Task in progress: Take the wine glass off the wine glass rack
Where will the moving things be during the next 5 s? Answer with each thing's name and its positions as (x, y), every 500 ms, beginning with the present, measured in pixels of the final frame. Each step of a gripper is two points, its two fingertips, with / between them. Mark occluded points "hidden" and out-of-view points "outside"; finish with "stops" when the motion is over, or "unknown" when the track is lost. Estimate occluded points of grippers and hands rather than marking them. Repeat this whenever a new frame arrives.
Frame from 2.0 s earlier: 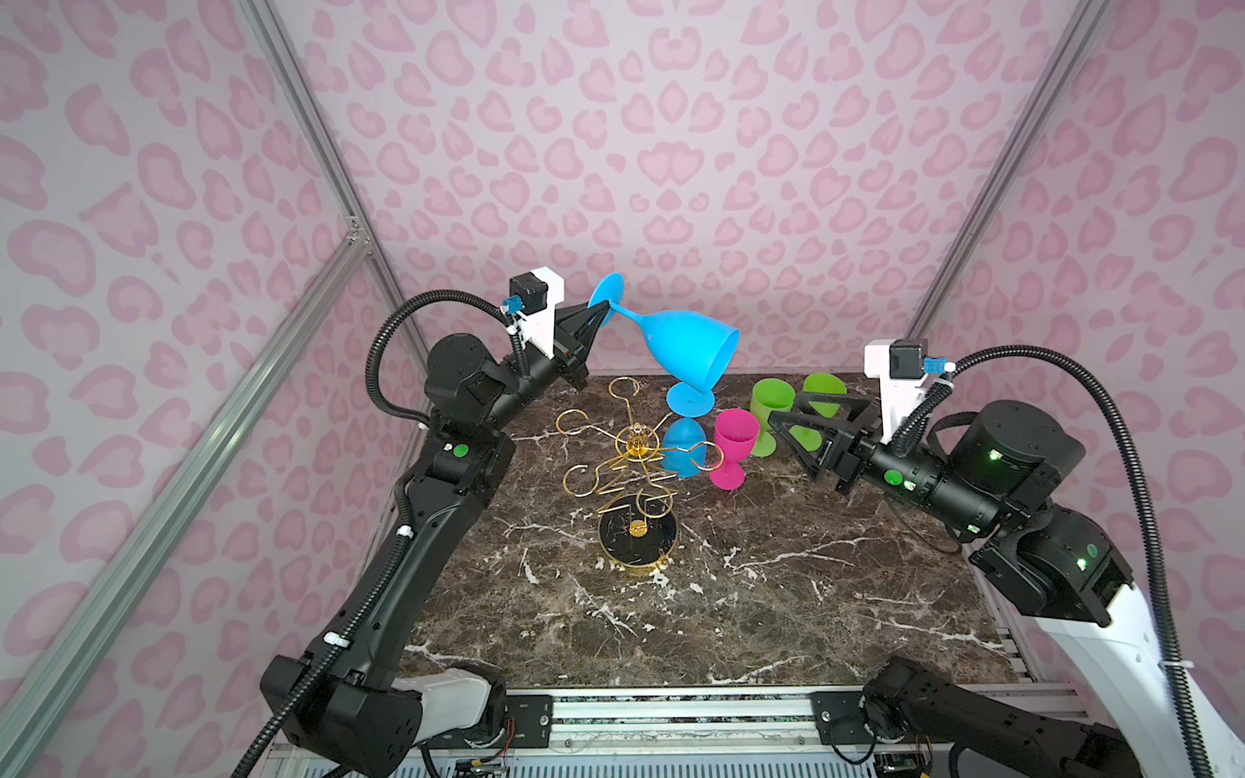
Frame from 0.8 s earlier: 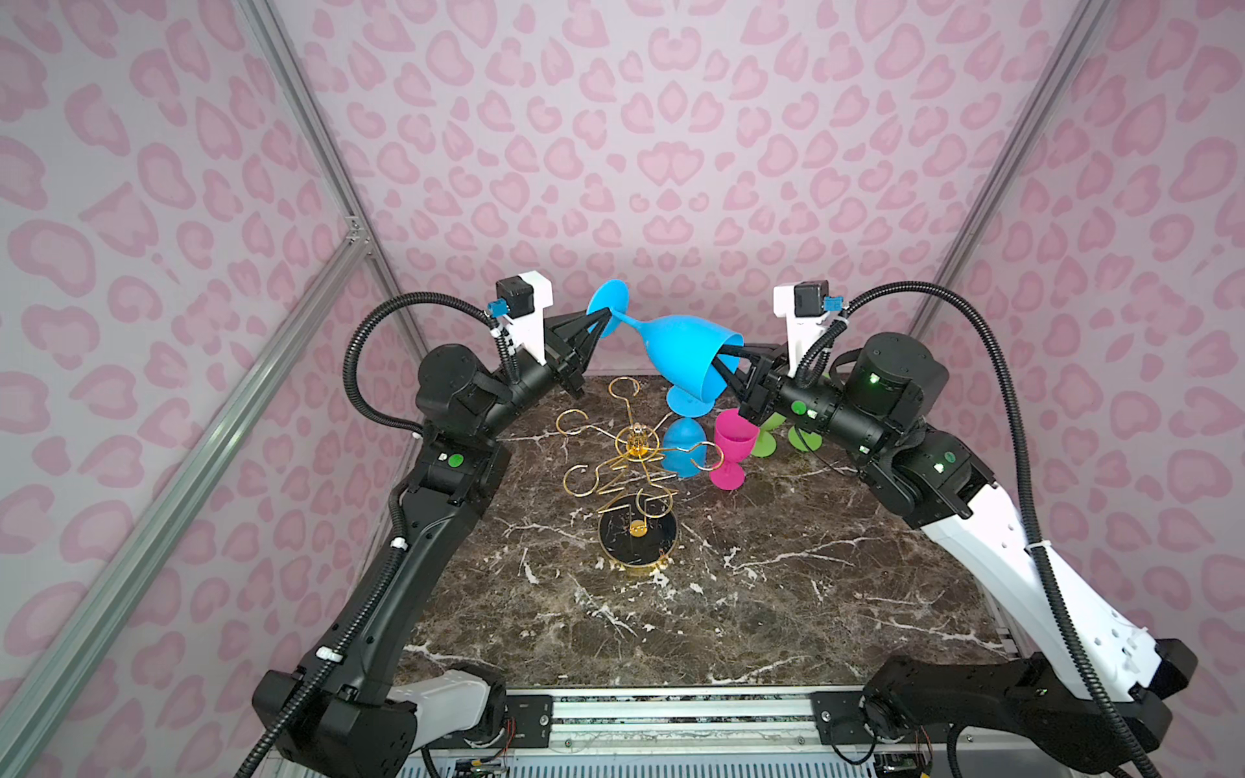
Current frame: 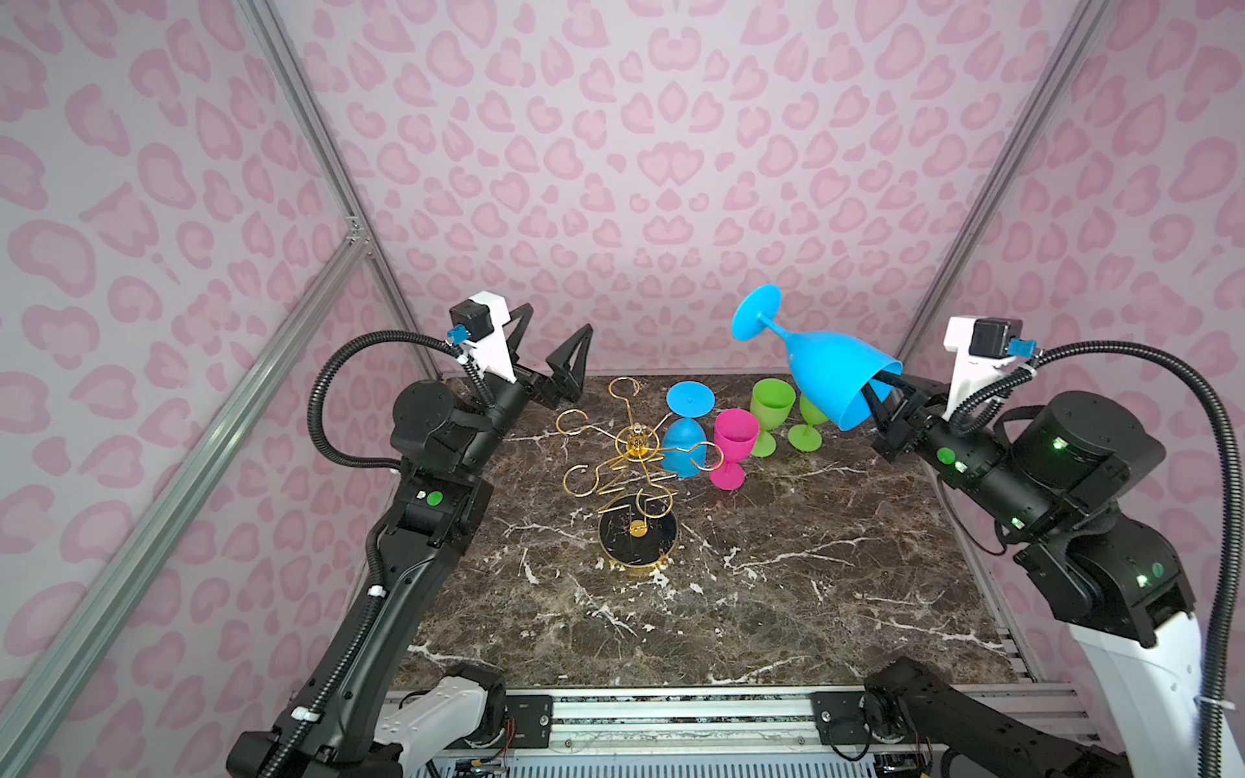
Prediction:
blue wine glass: (823, 364) (829, 463) (806, 485) (792, 476) (784, 472) stops
robot's left gripper: (530, 307)/(587, 327) (467, 347)/(532, 352) (450, 370)/(517, 372) (443, 388)/(511, 390) (436, 400)/(505, 401) (434, 401)/(504, 402) (433, 402)/(502, 402) (428, 405)/(497, 402) stops
robot's right gripper: (857, 370)/(859, 370) (863, 466)/(866, 466) (838, 484)/(840, 483) (816, 470)/(818, 469) (805, 459)/(807, 459) (800, 453)/(809, 450) (801, 423)/(814, 421) (756, 403)/(770, 411) (714, 392)/(725, 401) (700, 394)/(708, 400) (701, 397)/(703, 399)

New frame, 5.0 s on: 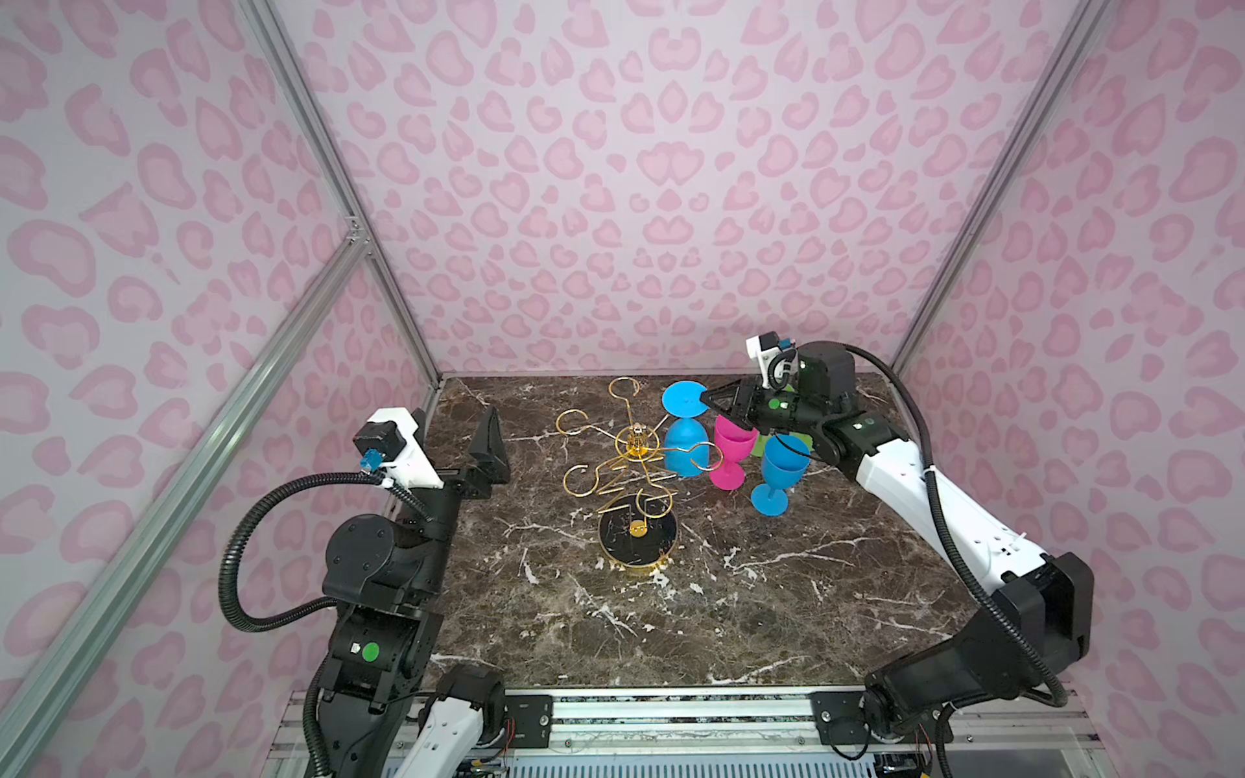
blue wine glass: (687, 430) (691, 410) (688, 409) (683, 415) (684, 425) (697, 428) (730, 409) (749, 367) (714, 351) (671, 350) (652, 346)
robot's left gripper: (423, 410)/(492, 407) (420, 411)/(489, 408) (418, 411)/(488, 408) (417, 412)/(487, 409) (417, 412)/(487, 408) (419, 412)/(488, 408) (433, 405)/(498, 402) (517, 361)/(555, 372) (606, 346)/(615, 351) (629, 356)/(632, 360) (636, 361)/(638, 364)
robot's right gripper: (700, 396)/(704, 399) (702, 387)/(702, 388) (702, 384)/(702, 385) (698, 390)/(698, 391) (697, 402)/(697, 403) (707, 410)/(708, 411) (756, 389)/(756, 389) (776, 347)/(777, 347) (745, 343)/(746, 342) (692, 354)/(693, 353) (670, 352)/(670, 351)

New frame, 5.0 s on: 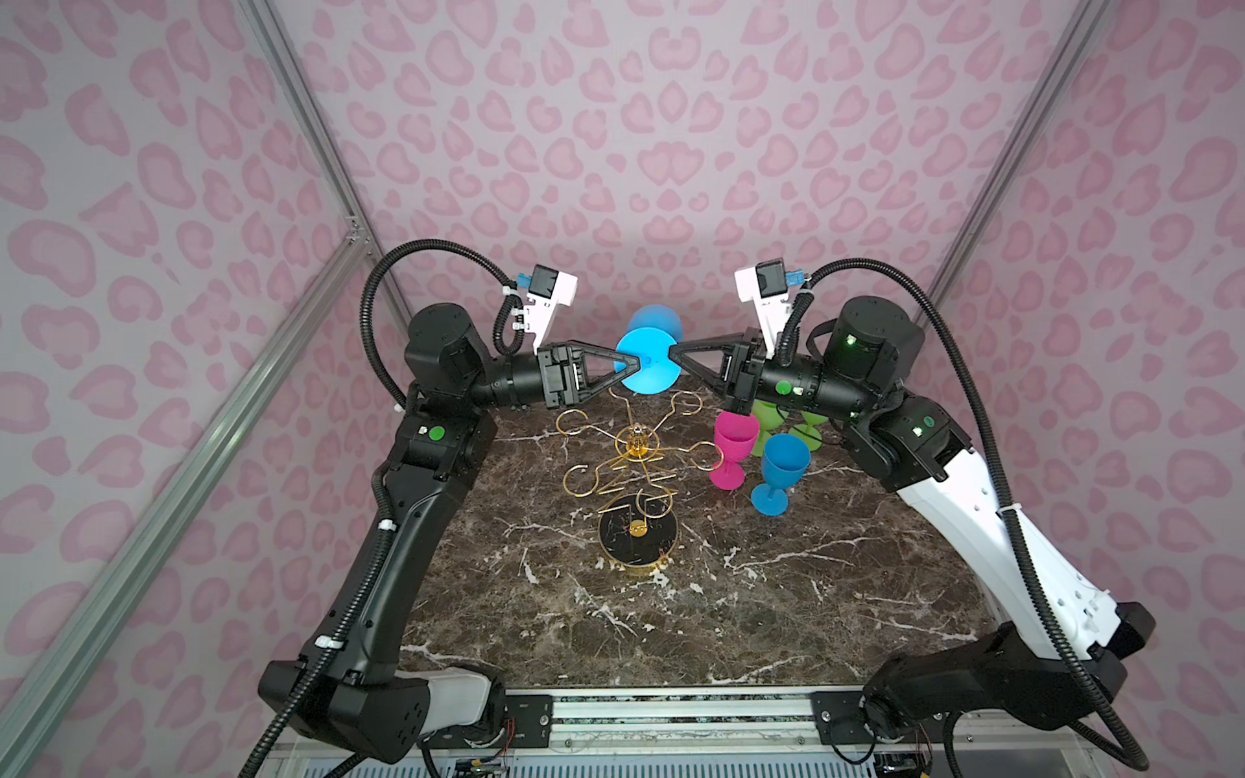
blue wine glass: (652, 346) (646, 342) (648, 342) (648, 332) (648, 326) (646, 323) (648, 323) (667, 318) (721, 309) (748, 357) (715, 394)
robot's left gripper: (636, 361)/(638, 364) (641, 358)/(641, 358) (643, 344)/(643, 344) (639, 326)/(639, 326) (638, 321)/(638, 320) (638, 319)/(637, 318) (639, 318)/(639, 317) (641, 317)/(639, 310) (631, 315)/(631, 305) (594, 309)/(622, 336) (622, 326)/(644, 371)
robot's right gripper: (670, 352)/(670, 351) (664, 346)/(664, 345) (706, 388)/(731, 360) (694, 414)/(741, 368) (648, 377)/(696, 330) (625, 356)/(675, 313) (625, 346)/(671, 310) (634, 347)/(673, 317) (690, 326)/(731, 302) (722, 378)/(756, 357) (693, 412)/(720, 397)

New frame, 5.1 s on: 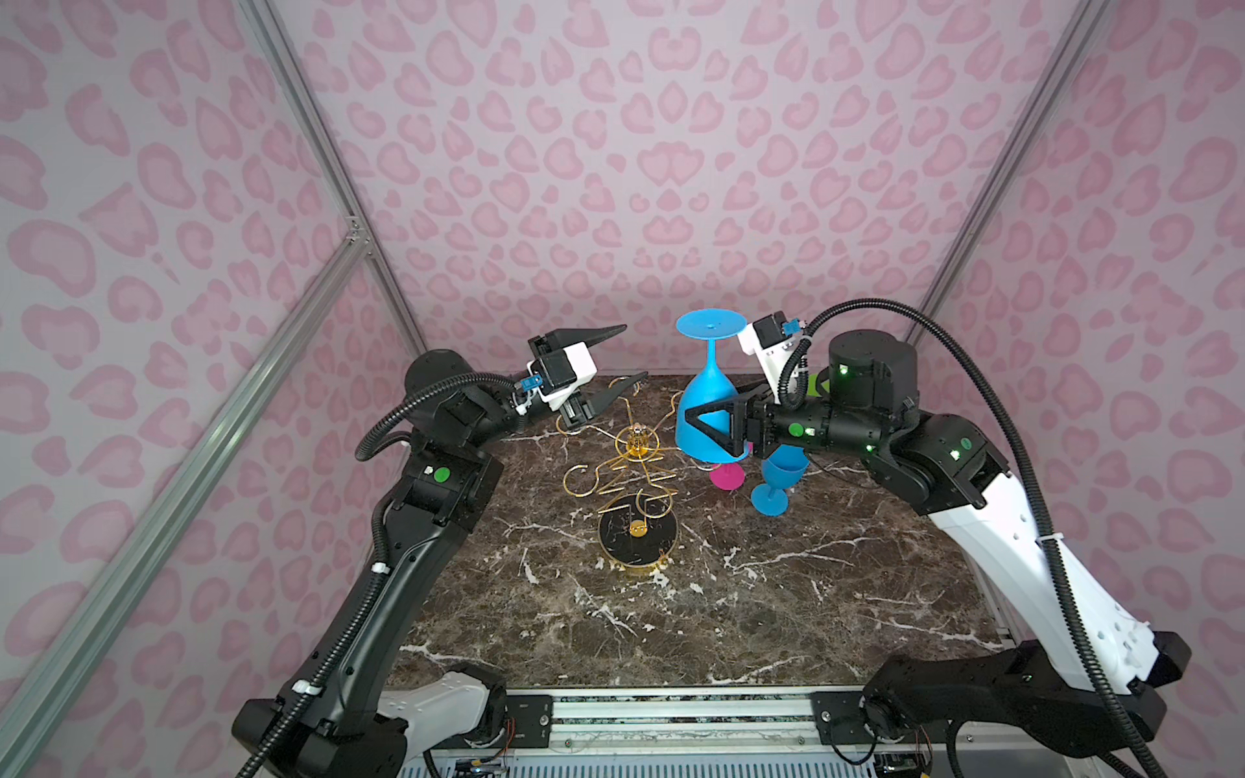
blue wine glass: (710, 399) (679, 418) (666, 428) (668, 424) (678, 398) (679, 371) (673, 368) (675, 374) (693, 382) (788, 414) (809, 497)
robot's left gripper: (626, 329)/(645, 372) (637, 337)/(651, 374) (641, 344)/(649, 364) (641, 352)/(642, 355) (631, 343)/(633, 347) (596, 318)/(599, 321) (596, 331)/(599, 333) (598, 340)/(600, 342) (591, 340)/(607, 354) (530, 337)/(591, 369) (460, 378)/(527, 387)
robot's right gripper: (687, 415)/(714, 399) (656, 436)/(681, 420) (643, 446)/(668, 429) (645, 443)/(669, 427) (657, 438)/(688, 415) (726, 453)/(757, 420) (732, 417)/(758, 399) (697, 384)/(712, 374) (714, 379)/(716, 378) (824, 417)/(826, 417) (838, 498)/(841, 497)

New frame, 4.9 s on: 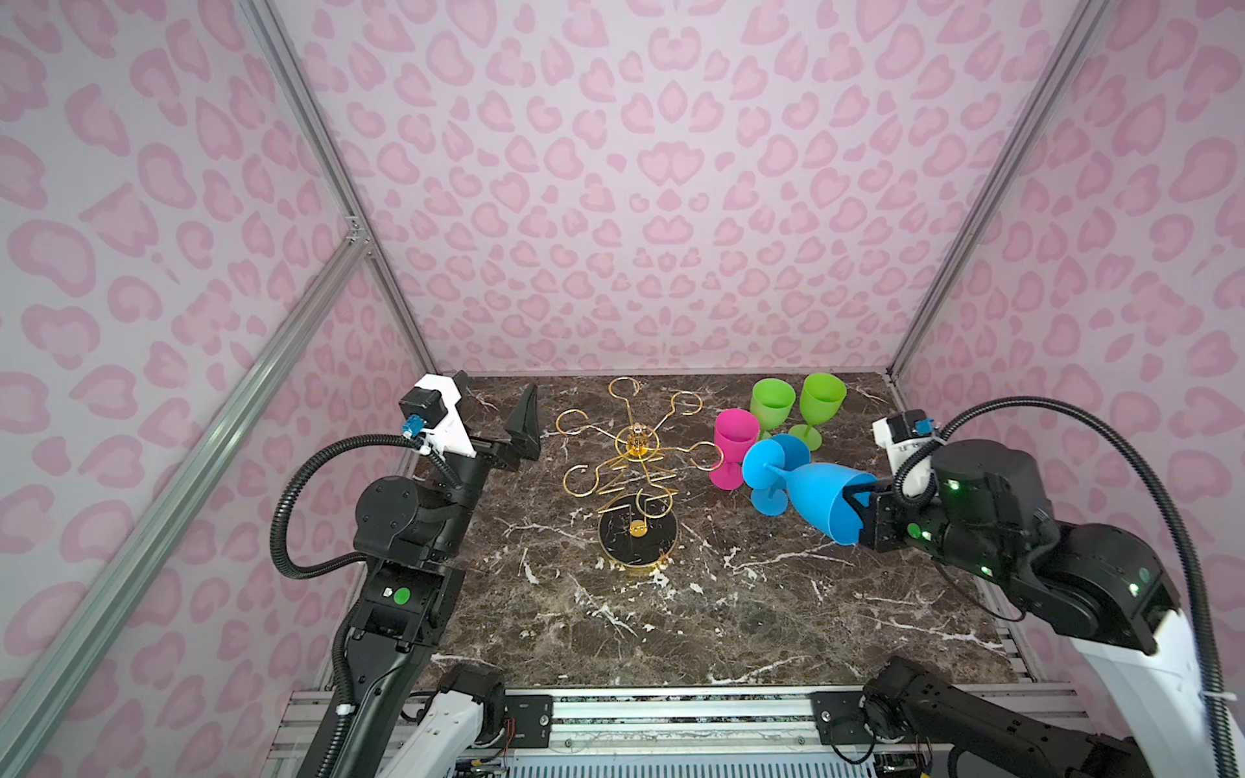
blue wine glass: (813, 490) (782, 530) (756, 534) (746, 538) stops
robot's left gripper: (465, 374)/(532, 384) (444, 392)/(512, 397) (435, 400)/(504, 403) (434, 406)/(503, 407) (434, 411)/(502, 411) (432, 450)/(492, 441) (450, 484)/(501, 473) (463, 495)/(511, 485) (477, 477)/(523, 472) (486, 465)/(531, 464) (503, 465)/(539, 463)
robot's right gripper: (843, 492)/(845, 491) (807, 526)/(809, 525) (777, 526)/(779, 525) (763, 526)/(768, 523) (760, 496)/(781, 487) (817, 464)/(873, 465) (838, 465)/(892, 475) (834, 484)/(886, 492) (828, 476)/(880, 482) stops

